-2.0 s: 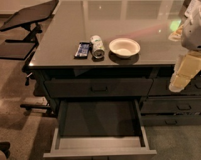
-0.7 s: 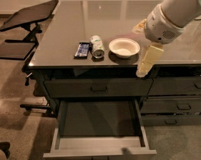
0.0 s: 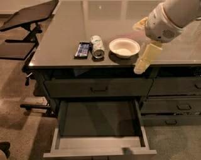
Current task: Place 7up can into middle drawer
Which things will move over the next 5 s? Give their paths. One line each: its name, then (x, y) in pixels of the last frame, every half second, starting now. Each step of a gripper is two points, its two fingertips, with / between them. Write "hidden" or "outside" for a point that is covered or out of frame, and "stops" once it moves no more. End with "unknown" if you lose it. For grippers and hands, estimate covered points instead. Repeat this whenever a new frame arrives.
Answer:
robot gripper: (138, 71)/(134, 28) (129, 63)/(130, 22) (121, 58)/(122, 21) (112, 55)/(114, 20) (103, 51)/(105, 20) (103, 53)/(104, 23) (102, 54)/(103, 27) (101, 55)/(101, 27) (100, 55)/(100, 28) (96, 53)/(96, 32) (95, 53)/(94, 34)

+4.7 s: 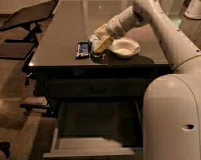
7up can: (95, 46) (92, 47) (92, 47) (93, 47) (92, 47) (92, 47) (92, 47) (91, 45) (92, 44) (95, 43) (99, 38)
blue snack bar: (83, 50) (80, 51) (78, 52) stops
robot gripper: (95, 52)/(95, 32) (95, 54)/(93, 35) (97, 55)/(95, 33) (99, 56)/(96, 29) (99, 56)/(95, 29) (97, 56)/(93, 29) (95, 56)/(92, 34) (94, 55)/(94, 39) (96, 53)/(96, 40) (99, 52)/(100, 39) (104, 48)/(105, 34)

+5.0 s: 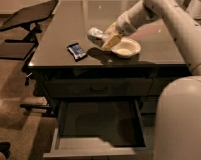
7up can: (99, 38) (104, 37) (109, 35) (116, 43) (117, 50) (113, 63) (106, 92) (95, 113) (90, 121) (91, 120) (94, 117)
robot gripper: (104, 48)/(105, 34) (110, 49)/(110, 32) (116, 49)/(116, 31) (123, 59)/(122, 37) (124, 67)/(123, 44) (119, 80)/(119, 57) (110, 108)/(111, 86) (98, 127)/(100, 108) (91, 134)/(95, 117) (92, 132)/(96, 116) (95, 129)/(99, 114)

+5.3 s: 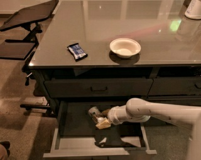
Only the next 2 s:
7up can: (97, 116) (99, 116) (100, 116) (102, 117) (104, 117)
robot gripper: (97, 126)/(102, 113) (100, 126)/(104, 114) (100, 126)/(105, 113) (101, 128)/(108, 110) (101, 131)/(111, 107)

